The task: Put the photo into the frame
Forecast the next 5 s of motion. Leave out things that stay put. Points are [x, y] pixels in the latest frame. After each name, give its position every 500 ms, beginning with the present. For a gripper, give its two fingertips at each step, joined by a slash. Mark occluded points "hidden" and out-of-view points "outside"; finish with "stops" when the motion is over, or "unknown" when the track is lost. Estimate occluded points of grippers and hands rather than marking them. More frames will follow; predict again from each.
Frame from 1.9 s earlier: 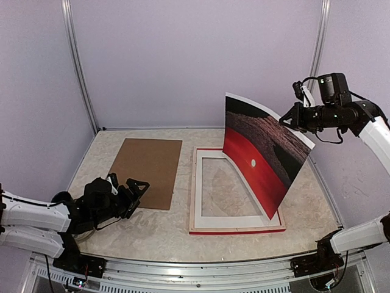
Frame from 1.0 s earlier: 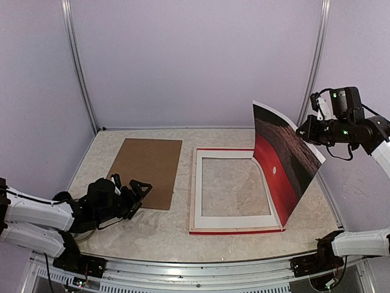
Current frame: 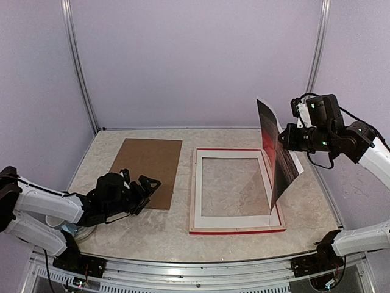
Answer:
red and black landscape photo: [276, 157] [263, 170] [253, 181] [237, 185] [233, 187] stops
robot's left gripper: [149, 199]/[160, 183] [159, 189]/[171, 174] [169, 182]/[181, 167] [169, 181]/[181, 165] [170, 184]/[183, 170] [162, 190]/[177, 180] [140, 187]/[154, 175] [140, 189]/[154, 178] [140, 190]/[155, 179] stops
robot's right gripper: [279, 138]/[280, 138] [256, 147]/[260, 147] [238, 158]/[242, 158] [223, 167]/[229, 167] [223, 168]/[241, 165] [210, 196]/[227, 189] [182, 206]/[199, 194] [191, 214]/[208, 199] [192, 215]/[208, 201] [193, 217]/[210, 203] [201, 221]/[217, 206]

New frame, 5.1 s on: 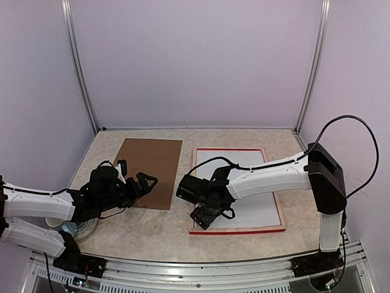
robot's left gripper: [142, 191]/[156, 180] [142, 185]/[157, 174] [131, 174]/[147, 163] [118, 173]/[133, 159] [109, 165]/[123, 150] [108, 166]/[121, 151] [106, 164]/[120, 149] [107, 168]/[123, 156] [108, 168]/[123, 156] stops
robot's right gripper: [201, 221]/[218, 205] [221, 176]/[245, 167] [234, 160]/[255, 162] [215, 154]/[236, 157] [218, 147]/[240, 151] [181, 146]/[201, 152] [162, 165]/[183, 171] [157, 174]/[177, 181] [157, 175]/[176, 185] stops

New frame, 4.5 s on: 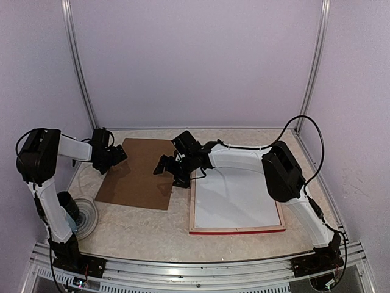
brown backing board: [142, 172] [145, 172] [148, 172] [158, 174] [170, 179] [176, 183] [178, 184] [178, 184] [178, 184] [178, 181] [177, 174]
robot's left gripper: [110, 167]/[125, 156] [110, 167]/[126, 156] [114, 169]/[131, 159] [123, 173]/[141, 163] [135, 178]/[153, 169] [139, 182]/[158, 173] [140, 183]/[159, 175] [140, 184]/[159, 175] [140, 183]/[159, 175] stops
robot's right gripper: [155, 174]/[173, 185] [157, 173]/[174, 183] [161, 170]/[179, 180] [171, 168]/[190, 178] [187, 178]/[207, 187] [193, 183]/[214, 191] [196, 178]/[217, 187] [200, 176]/[221, 185] [196, 180]/[216, 187] [194, 172]/[212, 180] [188, 154]/[206, 162]

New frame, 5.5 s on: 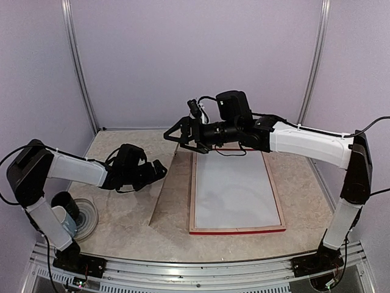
brown backing board: [167, 171] [161, 170] [163, 168] [168, 166] [172, 165] [172, 165] [170, 166] [165, 168] [163, 169] stops
robot's left gripper: [149, 181]/[167, 171] [151, 189]/[169, 180] [151, 175]/[169, 166] [150, 162]/[167, 152] [148, 152]/[163, 140] [148, 147]/[161, 133] [149, 144]/[161, 130] [149, 139]/[159, 124] [148, 141]/[159, 127] [145, 145]/[154, 136] [146, 143]/[150, 138]
robot's right gripper: [165, 136]/[180, 145] [144, 139]/[160, 145] [153, 160]/[171, 164] [167, 165]/[185, 170] [173, 167]/[190, 172] [173, 167]/[191, 172] [174, 169]/[192, 174] [175, 170]/[192, 175] [176, 170]/[194, 175] [178, 172]/[196, 176] [182, 173]/[201, 176]

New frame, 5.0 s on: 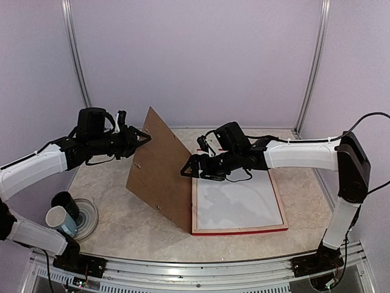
red and black landscape photo: [235, 189] [243, 188] [244, 188] [244, 188] [243, 188] [237, 188] [226, 188] [212, 188] [208, 187] stops
red wooden picture frame: [235, 189] [243, 189] [244, 189] [244, 189] [243, 189] [237, 189] [226, 189] [212, 188] [208, 188] stops
brown backing board: [163, 170] [164, 174] [158, 173] [160, 164] [170, 154] [178, 161] [183, 167] [181, 171] [182, 175] [188, 180] [193, 183]
robot's left gripper: [145, 144]/[150, 138] [143, 147]/[144, 147] [135, 150]/[135, 150] [130, 142]/[130, 141] [134, 136]/[135, 136] [146, 142]/[146, 142] [148, 152]/[148, 152] [147, 158]/[147, 158] [145, 160]/[145, 160] [155, 174]/[155, 173] [159, 172]/[159, 172]
robot's right gripper: [182, 172]/[201, 176] [186, 173]/[206, 175] [202, 169]/[223, 172] [253, 159]/[272, 167] [277, 166]/[295, 178] [267, 169]/[283, 180] [249, 172]/[265, 178] [232, 174]/[249, 178] [234, 176]/[252, 178] [242, 153]/[263, 154] [242, 150]/[264, 149]

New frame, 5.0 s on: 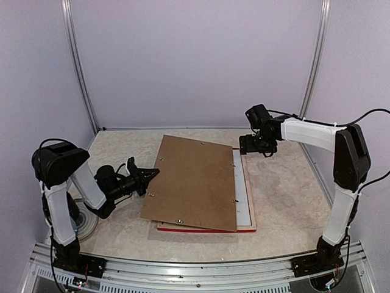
robot's left gripper: [159, 171]/[159, 171] [161, 171]/[161, 171] [162, 171]/[162, 171] [163, 170]/[163, 170] [164, 167]/[164, 167] [164, 168]/[164, 168] [164, 170]/[164, 170] [164, 171]/[164, 171] stops
robot's right gripper: [242, 150]/[264, 149] [241, 161]/[262, 158] [238, 171]/[259, 168] [241, 169]/[262, 165] [242, 197]/[263, 188] [239, 205]/[261, 195] [241, 205]/[264, 195] [252, 192]/[276, 186] [259, 189]/[283, 186] [250, 171]/[273, 168] [238, 159]/[259, 156]

